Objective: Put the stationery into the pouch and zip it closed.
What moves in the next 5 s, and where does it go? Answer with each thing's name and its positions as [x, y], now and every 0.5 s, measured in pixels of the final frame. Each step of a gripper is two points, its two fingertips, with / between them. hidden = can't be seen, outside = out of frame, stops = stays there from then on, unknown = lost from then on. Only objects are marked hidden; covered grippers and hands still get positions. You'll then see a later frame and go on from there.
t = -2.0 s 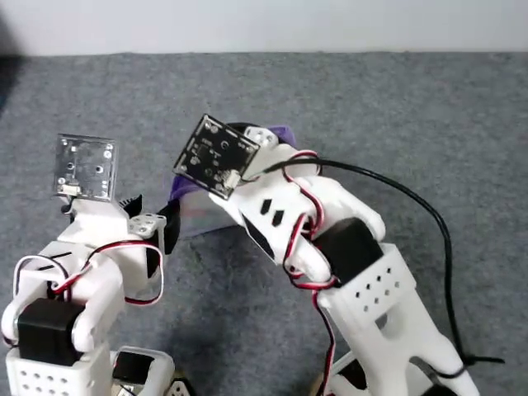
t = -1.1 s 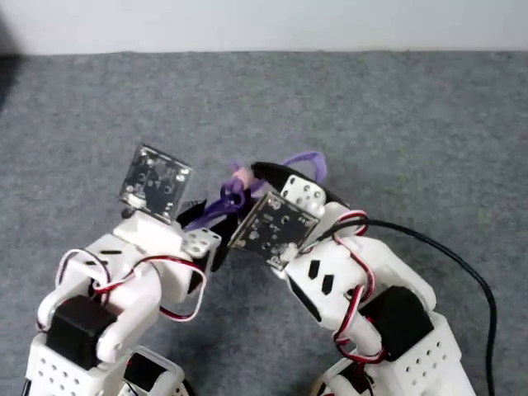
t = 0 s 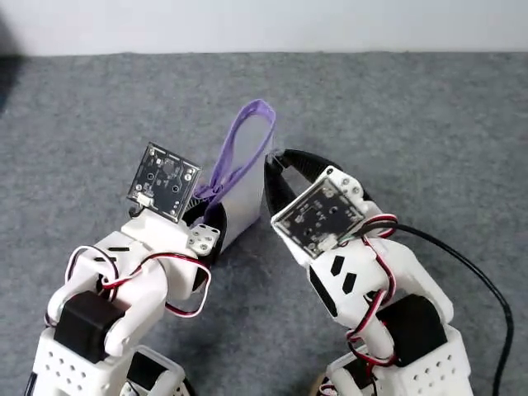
translucent purple-trimmed zipper pouch: [229, 190] [236, 204] [240, 211] [225, 192] [210, 173] [218, 200] [215, 201] [212, 200] [241, 214] [269, 248] [275, 255]
left gripper: [210, 200]/[220, 204] [217, 217]/[244, 230] [220, 228]/[257, 246] [205, 211]/[228, 223] [190, 194]/[199, 200] [190, 208]/[199, 215] [194, 217]/[217, 229] [198, 225]/[236, 243] [210, 231]/[253, 256] [207, 234]/[247, 259] [181, 231]/[218, 248]
right gripper: [268, 155]/[281, 152] [295, 172]/[306, 168] [317, 185]/[327, 181] [321, 186]/[330, 183] [325, 187]/[334, 186] [325, 177]/[334, 176] [321, 165]/[329, 164] [316, 153]/[323, 151] [321, 176]/[327, 173] [336, 209]/[342, 206] [324, 252]/[333, 252]

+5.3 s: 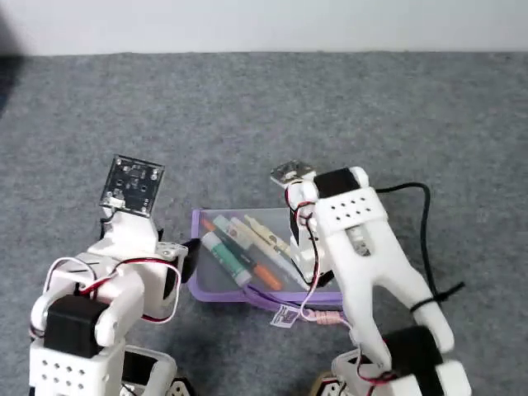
translucent purple-trimmed zipper pouch: [275, 255] [275, 255] [275, 255] [275, 255] [274, 254] [272, 253] [260, 233] [237, 189] [215, 177] [207, 179] [202, 181]
left gripper: [163, 229]/[199, 239] [158, 226]/[196, 234] [159, 226]/[196, 234] [160, 228]/[196, 237] [160, 228]/[196, 236] [159, 224]/[196, 233] [158, 212]/[198, 220] [156, 194]/[204, 200] [187, 189]/[233, 205] [193, 177]/[231, 198] [188, 166]/[216, 184]
right gripper: [312, 279]/[324, 281] [301, 302]/[316, 305] [294, 317]/[309, 331] [290, 313]/[305, 322] [301, 312]/[309, 316] [295, 289]/[303, 290] [277, 224]/[287, 219] [254, 141]/[270, 135] [215, 122]/[235, 108] [198, 122]/[219, 104] [190, 123]/[211, 102]

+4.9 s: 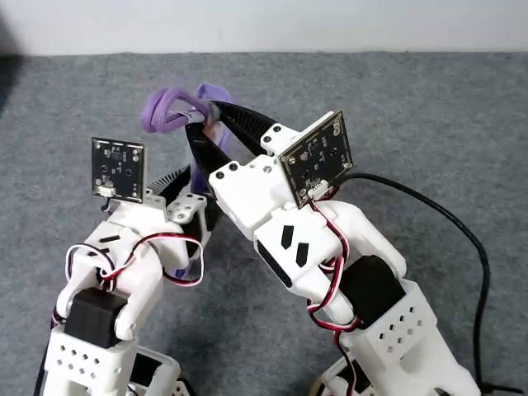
left gripper: [191, 166]/[221, 188] [183, 167]/[199, 169] [187, 165]/[201, 164] [187, 166]/[202, 165] [187, 167]/[200, 167] [184, 173]/[196, 174] [182, 177]/[194, 178] stops
right gripper: [191, 123]/[211, 102] [194, 109]/[215, 92] [218, 55]/[240, 50] [226, 39]/[250, 37] [229, 14]/[243, 11] [268, 2]/[280, 0] [283, 44]/[295, 42] [265, 118]/[277, 112] [246, 191]/[259, 181] [224, 185]/[240, 174] [210, 172]/[228, 161]

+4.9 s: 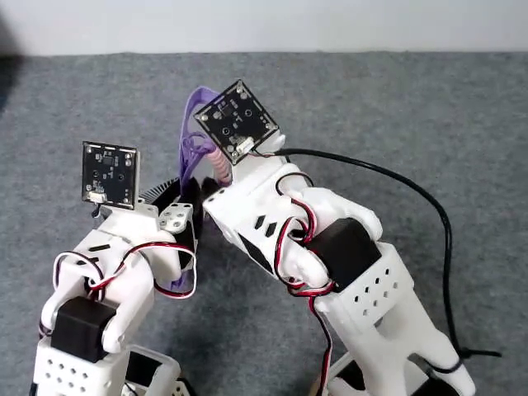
translucent purple-trimmed zipper pouch: [194, 187] [194, 188] [194, 189] [194, 190] [194, 190] [199, 193] [213, 201] [237, 212] [283, 244] [293, 252] [293, 252]
left gripper: [182, 177]/[194, 178] [182, 180]/[194, 180] [181, 182]/[193, 183] [181, 184]/[193, 185] [182, 184]/[194, 185] [189, 188]/[208, 191] [209, 203]/[253, 214] [233, 233]/[275, 254] [214, 221]/[257, 239] [153, 210]/[197, 212] [126, 207]/[170, 204]
right gripper: [206, 179]/[225, 167] [223, 145]/[238, 134] [241, 111]/[251, 101] [254, 87]/[263, 81] [258, 93]/[267, 87] [264, 116]/[274, 112] [308, 153]/[318, 149] [354, 173]/[363, 167] [364, 186]/[373, 180] [335, 229]/[347, 231] [316, 267]/[328, 270]

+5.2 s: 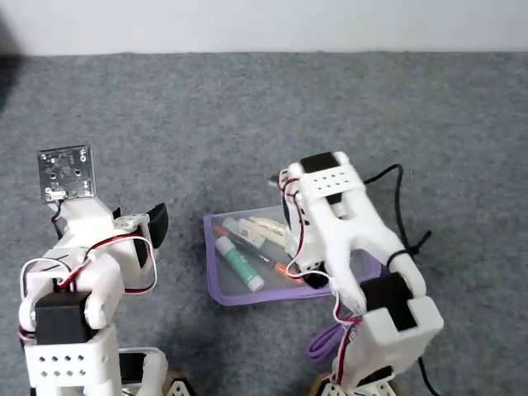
translucent purple-trimmed zipper pouch: [293, 252] [282, 227] [272, 216] stops
right gripper: [310, 281]/[321, 283] [276, 247]/[287, 247] [259, 228]/[269, 227] [272, 249]/[284, 251] [295, 288]/[310, 296] [312, 318]/[330, 329] [308, 311]/[327, 315] [314, 322]/[330, 327] [313, 326]/[324, 328] [309, 325]/[319, 326] [292, 270]/[301, 269]

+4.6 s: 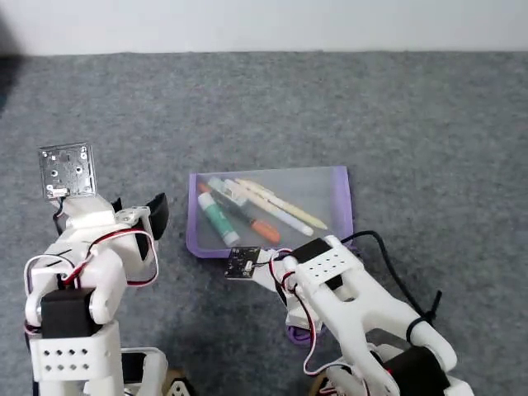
translucent purple-trimmed zipper pouch: [271, 214] [271, 214] [271, 214] [252, 188] [233, 170] [214, 164] [205, 167] [203, 169] [202, 174] [200, 179] [198, 185]
left gripper: [120, 197]/[163, 193] [121, 200]/[163, 193] [122, 202]/[163, 193] [130, 201]/[175, 194] [167, 195]/[225, 198] [185, 193]/[244, 203] [193, 178]/[236, 198] [199, 172]/[218, 181] [197, 177]/[211, 180] [194, 184]/[207, 185] [190, 191]/[204, 190]
right gripper: [308, 324]/[318, 326] [288, 257]/[297, 255] [268, 190]/[277, 183] [260, 103]/[272, 95] [253, 41]/[266, 37] [198, 39]/[211, 35] [166, 55]/[179, 50] [168, 53]/[181, 49] [193, 45]/[205, 41] [221, 38]/[232, 34] [249, 31]/[259, 26]

